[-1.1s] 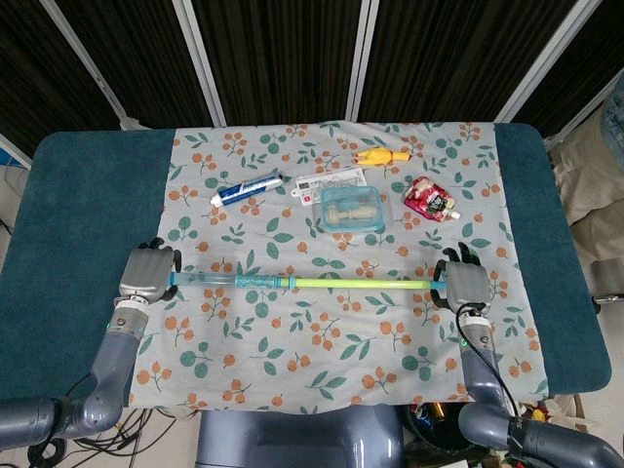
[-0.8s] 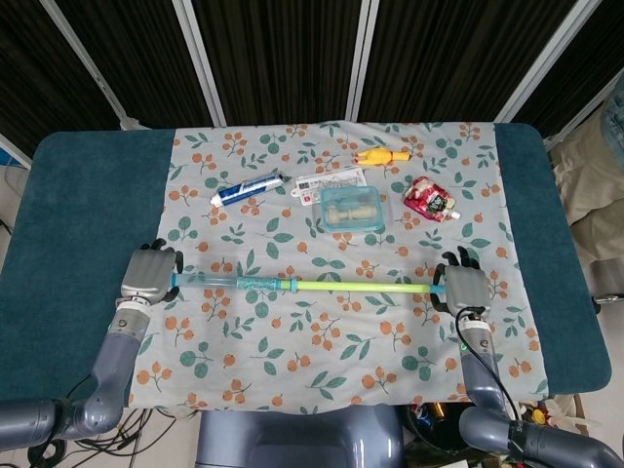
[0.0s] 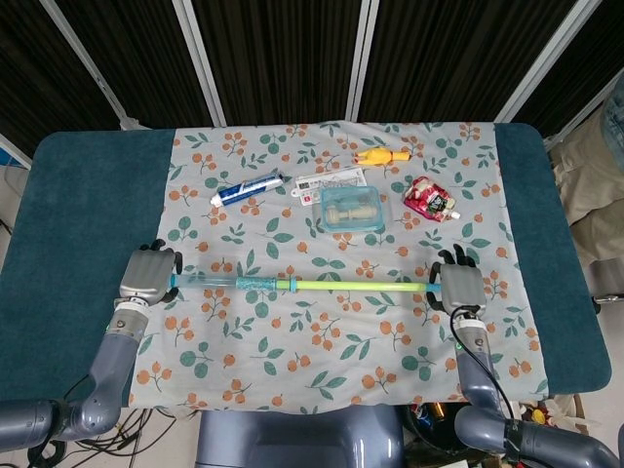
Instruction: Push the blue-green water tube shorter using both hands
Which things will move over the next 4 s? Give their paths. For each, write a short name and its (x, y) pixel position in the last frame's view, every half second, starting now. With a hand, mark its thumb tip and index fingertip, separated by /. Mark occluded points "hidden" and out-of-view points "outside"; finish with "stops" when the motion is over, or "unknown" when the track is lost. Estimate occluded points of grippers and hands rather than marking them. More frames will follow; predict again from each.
left robot hand: (176, 289)/(178, 273) (189, 291)/(192, 276) (205, 292)/(208, 277) (215, 292)/(218, 276) (226, 295)/(229, 279) (232, 296)/(236, 280) (230, 295)/(237, 258) (208, 297)/(215, 236) (141, 326)/(139, 257)
right robot hand: (429, 292)/(431, 282) (419, 292)/(421, 281) (405, 290)/(407, 279) (389, 290)/(392, 280) (384, 292)/(386, 281) (385, 291)/(387, 280) (390, 293)/(390, 258) (410, 302)/(411, 243) (471, 337)/(476, 268)

